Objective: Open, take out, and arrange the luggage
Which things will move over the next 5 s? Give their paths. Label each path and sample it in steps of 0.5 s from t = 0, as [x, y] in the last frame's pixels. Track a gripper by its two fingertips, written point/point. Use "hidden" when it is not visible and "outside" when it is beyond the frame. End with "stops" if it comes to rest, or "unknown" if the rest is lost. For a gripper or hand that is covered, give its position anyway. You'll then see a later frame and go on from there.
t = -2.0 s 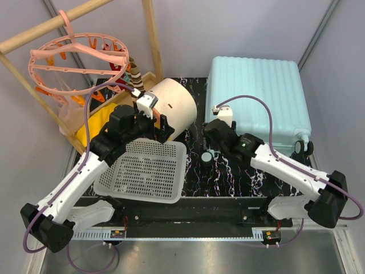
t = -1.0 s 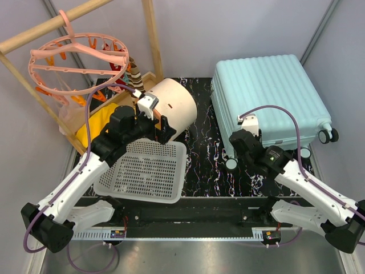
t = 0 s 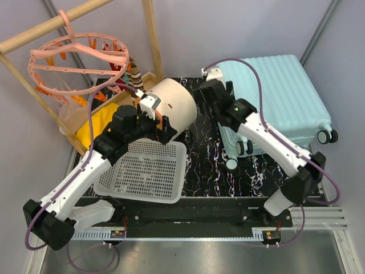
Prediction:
mint-green hard-shell suitcase: [269, 106] [269, 106] [269, 106] [269, 106] [269, 106] [269, 106] [269, 106] [269, 105] [270, 105] [263, 101] [254, 96]
robot's left gripper: [161, 122]/[177, 131] [161, 122]/[177, 131] [161, 123]/[177, 132] [162, 123]/[178, 132] [164, 125]/[180, 134] [195, 132]/[210, 143] [227, 139]/[242, 149] [238, 143]/[251, 150] [245, 146]/[254, 151] [242, 145]/[251, 152] [240, 142]/[249, 148]
robot's right gripper: [204, 105]/[225, 100] [213, 71]/[232, 67] [209, 59]/[226, 55] [208, 65]/[223, 60] [208, 71]/[224, 66] [241, 96]/[264, 97] [270, 122]/[289, 132] [267, 122]/[284, 133] [267, 120]/[284, 132] [263, 117]/[277, 127] [257, 113]/[271, 121]

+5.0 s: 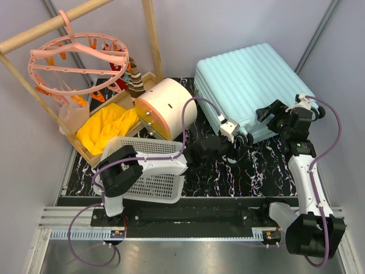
robot's left gripper: [241, 142]/[250, 149] [259, 153]/[267, 163] [221, 124]/[234, 140] [187, 124]/[202, 131] [185, 123]/[200, 129] [183, 122]/[198, 129] [182, 121]/[197, 128] [182, 128]/[196, 135] [184, 132]/[199, 140] [178, 127]/[193, 134] [153, 113]/[171, 120]
robot's right gripper: [257, 113]/[271, 121] [262, 125]/[280, 134] [262, 132]/[282, 140] [256, 148]/[269, 155] [257, 152]/[270, 158] [257, 149]/[269, 155] [274, 143]/[286, 149] [292, 141]/[304, 147] [302, 122]/[312, 130] [223, 120]/[231, 121] [212, 130]/[220, 132]

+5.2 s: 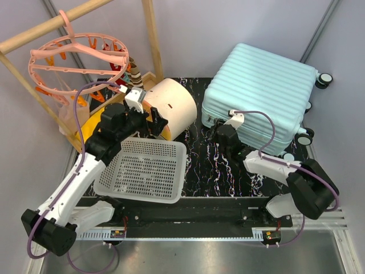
mint-green hard-shell suitcase: [259, 99] [259, 99] [259, 99] [259, 99] [261, 100] [262, 102] [267, 105] [269, 106] stops
robot's left gripper: [150, 115]/[168, 121] [147, 118]/[165, 124] [148, 119]/[165, 125] [148, 119]/[166, 125] [148, 119]/[166, 125] [152, 121]/[169, 128] [180, 136]/[196, 146] [207, 147]/[225, 154] [202, 137]/[220, 141] [157, 117]/[175, 121] [154, 116]/[171, 121]
robot's right gripper: [212, 127]/[219, 129] [211, 121]/[218, 122] [210, 122]/[217, 123] [209, 121]/[216, 121] [213, 120]/[213, 120] [222, 131]/[222, 131] [231, 143]/[231, 143] [235, 145]/[246, 146] [230, 142]/[238, 142] [228, 147]/[237, 147] [228, 145]/[235, 145]

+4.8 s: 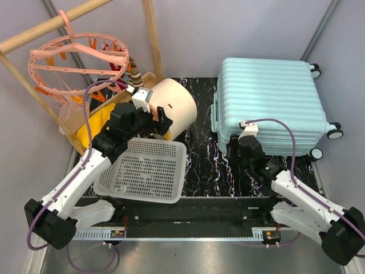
robot's left gripper: [154, 116]/[172, 121] [152, 115]/[170, 120] [151, 114]/[169, 119] [150, 115]/[168, 120] [151, 116]/[168, 122] [154, 118]/[171, 124] [184, 138]/[200, 147] [201, 129]/[213, 137] [208, 129]/[215, 134] [210, 131]/[213, 134] [210, 132]/[210, 132]
robot's right gripper: [227, 146]/[235, 145] [228, 146]/[236, 146] [232, 145]/[234, 145] [229, 145]/[229, 145] [218, 140]/[218, 140] [201, 134]/[208, 133] [231, 107]/[249, 109] [232, 120]/[248, 120] [231, 120]/[247, 121] [232, 121]/[248, 121] [231, 125]/[247, 126]

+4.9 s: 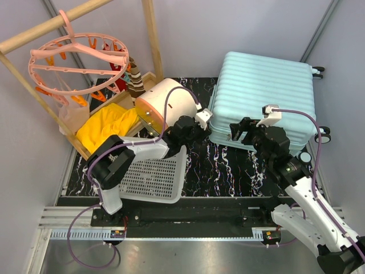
robot's left gripper: [211, 132]/[211, 132] [210, 131]/[210, 131] [206, 128]/[207, 128] [206, 127]/[206, 127] [207, 128]/[207, 128] [207, 128]/[207, 128] [206, 128]/[207, 128] [206, 128]/[207, 128] [207, 128]/[207, 128] [206, 129]/[206, 129] [206, 125]/[206, 125]
robot's right gripper: [231, 124]/[247, 125] [232, 126]/[248, 127] [236, 125]/[254, 127] [267, 112]/[289, 120] [308, 113]/[321, 131] [316, 115]/[322, 134] [317, 118]/[323, 138] [314, 118]/[318, 138] [314, 115]/[316, 130] [315, 114]/[316, 127] [315, 112]/[318, 125]

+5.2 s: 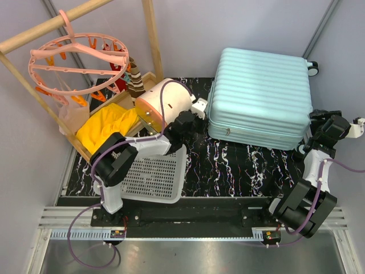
robot's left gripper: [208, 119]/[208, 119] [200, 125]/[205, 128] [206, 122]/[214, 131] [208, 121]/[215, 129] [209, 122]/[212, 125] [210, 123]/[210, 123] [207, 121]/[207, 121] [206, 126]/[206, 126] [216, 136]/[216, 136] [199, 124]/[213, 135] [183, 118]/[198, 127]
robot's right gripper: [315, 112]/[318, 125] [314, 112]/[318, 125] [314, 112]/[318, 125] [314, 112]/[318, 125] [314, 112]/[318, 125] [314, 112]/[318, 125] [312, 112]/[316, 125] [311, 112]/[316, 125] [311, 114]/[316, 127] [298, 115]/[310, 128] [300, 113]/[319, 128]

